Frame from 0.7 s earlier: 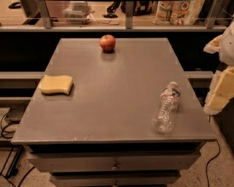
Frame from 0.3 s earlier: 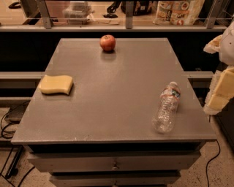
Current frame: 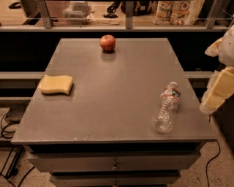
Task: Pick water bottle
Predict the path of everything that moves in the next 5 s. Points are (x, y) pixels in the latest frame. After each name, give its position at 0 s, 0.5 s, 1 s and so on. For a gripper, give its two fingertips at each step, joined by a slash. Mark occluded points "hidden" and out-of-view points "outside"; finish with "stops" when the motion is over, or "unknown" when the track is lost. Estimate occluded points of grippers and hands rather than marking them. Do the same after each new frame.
clear plastic water bottle: (167, 108) (167, 108) (167, 108) (167, 108) (167, 108) (167, 108) (167, 108) (168, 105) (165, 104) (165, 98) (175, 81)
robot gripper: (205, 110)/(207, 53) (195, 107)/(209, 62) (178, 106)/(197, 71) (165, 105)/(185, 78) (163, 106)/(182, 81) (160, 108)/(178, 86) (157, 111)/(174, 91) (159, 113)/(172, 97) (158, 112)/(168, 98) (161, 105)/(170, 93) (173, 89)/(181, 78)

